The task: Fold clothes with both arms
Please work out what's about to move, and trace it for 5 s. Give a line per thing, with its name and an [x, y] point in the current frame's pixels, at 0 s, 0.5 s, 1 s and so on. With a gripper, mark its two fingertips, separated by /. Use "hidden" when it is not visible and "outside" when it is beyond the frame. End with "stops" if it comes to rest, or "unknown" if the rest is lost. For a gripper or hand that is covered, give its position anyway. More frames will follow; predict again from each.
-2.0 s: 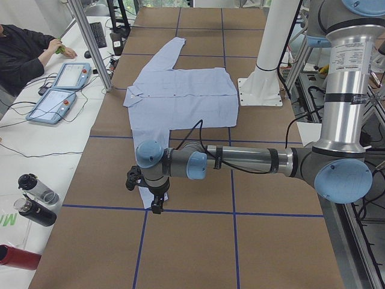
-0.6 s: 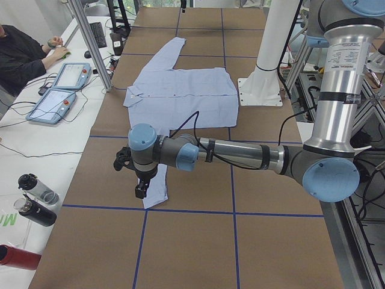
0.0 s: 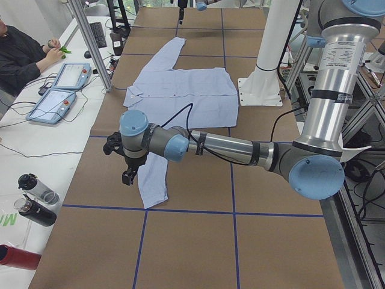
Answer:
robot's left gripper: [131, 183]/[142, 165] [128, 185]/[139, 167] [128, 187]/[139, 169] [128, 190]/[140, 172] stops
robot's right gripper: [181, 25]/[181, 21] [183, 33]/[184, 29] [183, 38]/[184, 34] [184, 39]/[185, 36] [184, 40]/[185, 37] [185, 41]/[185, 39] [185, 41]/[186, 39] [185, 40]/[185, 40] [182, 34]/[182, 34] [173, 29]/[173, 29] [159, 40]/[159, 40]

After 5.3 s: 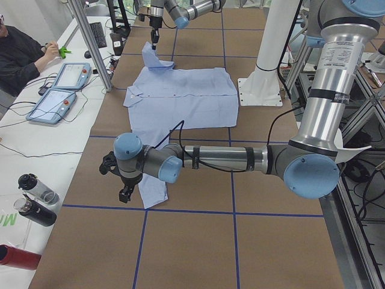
robot's left gripper: [129, 199]/[139, 180] [129, 207]/[139, 188] [130, 209]/[140, 190] [130, 210]/[140, 190] [130, 210]/[140, 190] [130, 211]/[140, 191] [129, 209]/[138, 189] [135, 206]/[139, 186] [148, 206]/[149, 187] [152, 208]/[152, 190] [155, 208]/[154, 194]
robot's right gripper: [154, 50]/[154, 50] [148, 67]/[148, 67] [148, 77]/[148, 77] [154, 92]/[154, 92] [157, 98]/[157, 98] [163, 106]/[160, 101] [166, 105]/[162, 96] [168, 89]/[165, 79] [171, 57]/[170, 49] [169, 40]/[168, 32] [169, 33]/[168, 25]

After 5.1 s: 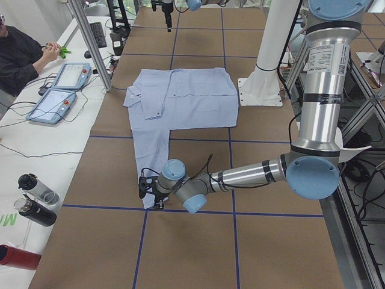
robot's left gripper: [155, 207]/[154, 194] [156, 207]/[155, 197] [156, 208]/[156, 198] [156, 207]/[156, 199] [156, 206]/[156, 199] [157, 205]/[156, 200] [156, 201]/[156, 200] [155, 192]/[155, 192] [152, 167]/[152, 167] [141, 125]/[141, 125] [143, 93]/[143, 93]
robot's right gripper: [170, 32]/[168, 25] [170, 32]/[168, 25] [170, 33]/[169, 25] [171, 33]/[169, 25] [170, 32]/[168, 25] [170, 33]/[168, 25] [170, 33]/[168, 25] [171, 33]/[169, 25] [172, 30]/[169, 22] [173, 24]/[170, 17] [174, 20]/[172, 14]

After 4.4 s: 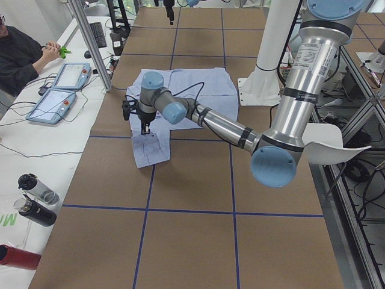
light blue shirt: [177, 105] [178, 103] [179, 101] [180, 98] stops
robot's left gripper: [143, 133]/[143, 133] [142, 99]/[142, 98] [145, 73]/[145, 73] [148, 57]/[148, 57] [151, 56]/[151, 56] [161, 65]/[161, 65] [176, 72]/[176, 71] [180, 74]/[177, 63] [179, 83]/[176, 70] [185, 92]/[183, 79] [193, 104]/[192, 90]
robot's right gripper: [172, 25]/[170, 18] [174, 21]/[172, 15] [175, 19]/[172, 12] [174, 17]/[172, 11] [174, 17]/[172, 11] [174, 18]/[172, 11] [174, 17]/[172, 11] [174, 18]/[173, 12] [176, 21]/[174, 16] [183, 32]/[182, 28] [190, 42]/[190, 37]

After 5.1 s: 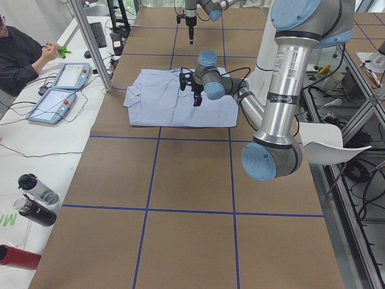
robot's right gripper: [192, 45]/[192, 40] [200, 54]/[200, 49] [206, 60]/[206, 55] [211, 65]/[211, 60] [217, 69]/[216, 63] [221, 71]/[220, 65] [223, 72]/[222, 66] [224, 72]/[223, 67] stops

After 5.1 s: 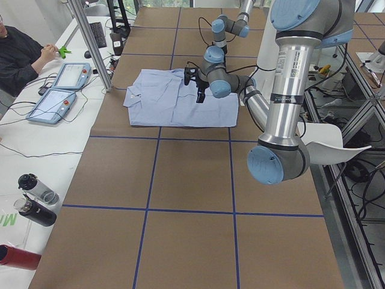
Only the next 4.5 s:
robot's left gripper: [198, 102]/[198, 88] [198, 102]/[198, 88] [198, 104]/[198, 90] [202, 111]/[201, 98] [228, 117]/[224, 105] [238, 122]/[233, 112] [237, 126]/[231, 115] [236, 129]/[231, 120] stops
robot's right gripper: [225, 71]/[225, 69] [225, 70]/[225, 69] [225, 69]/[225, 69] [224, 66]/[224, 66] [222, 63]/[222, 63] [220, 61]/[220, 61] stops

